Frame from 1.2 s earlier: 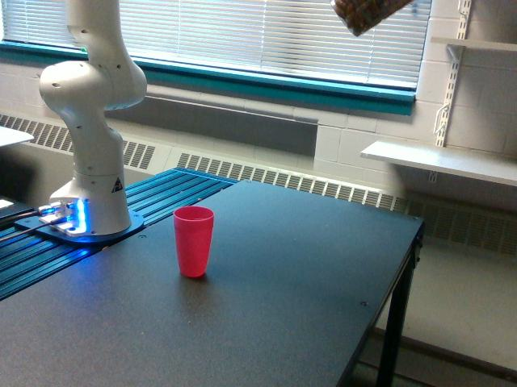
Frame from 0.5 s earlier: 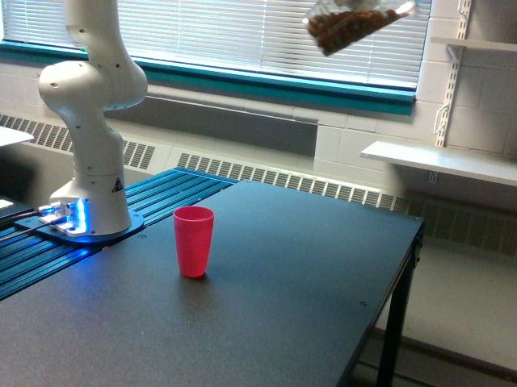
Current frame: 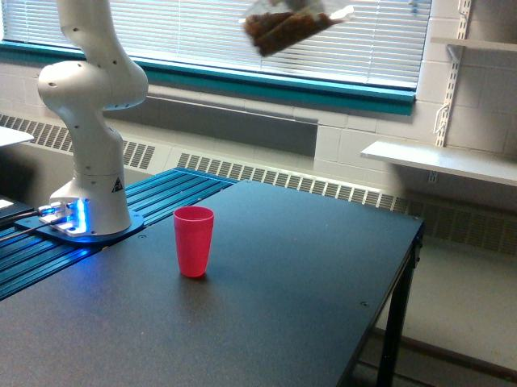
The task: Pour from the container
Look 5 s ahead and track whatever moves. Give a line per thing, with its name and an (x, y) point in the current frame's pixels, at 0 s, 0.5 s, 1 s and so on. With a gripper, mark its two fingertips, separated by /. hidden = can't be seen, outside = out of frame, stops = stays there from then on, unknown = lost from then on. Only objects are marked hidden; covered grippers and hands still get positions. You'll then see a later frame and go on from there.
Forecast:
clear plastic cup: (294, 13) (243, 52) (218, 82) (207, 103) (209, 124) (209, 131) (207, 137) (201, 144) (195, 150) (190, 154) (186, 156)
brown pellets: (282, 30) (226, 70) (199, 100) (191, 120) (196, 138) (197, 142) (194, 147) (190, 152) (184, 156) (179, 159) (175, 160)
gripper: (280, 16)/(283, 19) (230, 60)/(234, 63) (207, 92)/(211, 94) (198, 114)/(202, 116) (203, 134)/(207, 135) (204, 138)/(207, 139) (201, 141)/(204, 142) (195, 150)/(198, 151) (189, 155)/(192, 156) (183, 157)/(186, 157) (181, 160)/(183, 160)

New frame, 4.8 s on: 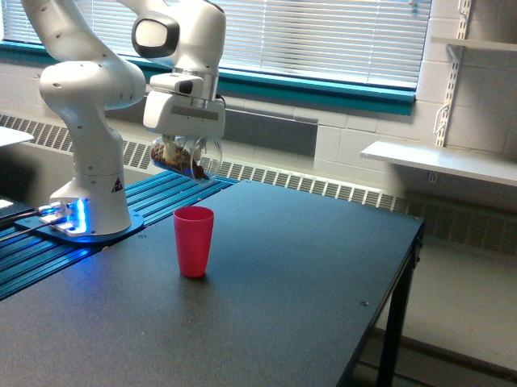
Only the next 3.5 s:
clear plastic cup: (187, 156) (184, 157) (180, 160) (178, 160) (175, 161) (171, 161) stops
brown pellets: (176, 160) (174, 160) (175, 165) (178, 171) (181, 181) (184, 198) (189, 224) hidden
gripper: (182, 160)/(184, 160) (179, 160)/(181, 160) (174, 161)/(177, 161) (173, 161)/(176, 161) (170, 162)/(172, 162) (166, 162)/(169, 162) stops

